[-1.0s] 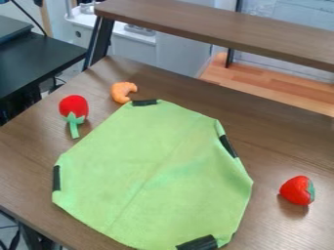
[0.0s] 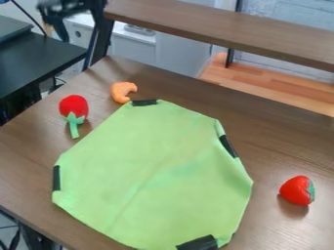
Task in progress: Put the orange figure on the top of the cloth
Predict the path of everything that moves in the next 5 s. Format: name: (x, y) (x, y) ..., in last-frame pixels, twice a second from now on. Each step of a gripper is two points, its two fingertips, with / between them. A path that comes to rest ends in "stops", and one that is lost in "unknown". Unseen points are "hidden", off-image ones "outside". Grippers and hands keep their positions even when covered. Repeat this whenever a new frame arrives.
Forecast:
orange toy croissant: (123, 92) (123, 92) (123, 92) (123, 92) (123, 92) (123, 92) (125, 91) (128, 89) (130, 88) (137, 97) (148, 122)
black robot gripper: (66, 42)/(101, 31) (80, 57)/(111, 53) (97, 71)/(126, 68) (100, 80)/(128, 76) (103, 86)/(131, 83) (110, 87)/(137, 84) (113, 90)/(136, 88) (115, 93)/(135, 92) (116, 93)/(136, 90) (120, 102)/(141, 100) (129, 126)/(150, 129)

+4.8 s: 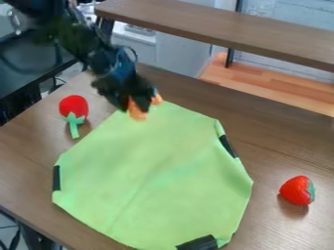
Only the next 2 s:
orange toy croissant: (143, 105) (156, 148) (164, 186) (162, 209) (162, 209)
black robot gripper: (124, 111)/(145, 111) (136, 150)/(157, 157) (142, 184)/(164, 195) (138, 198)/(165, 211) (140, 180)/(171, 192)

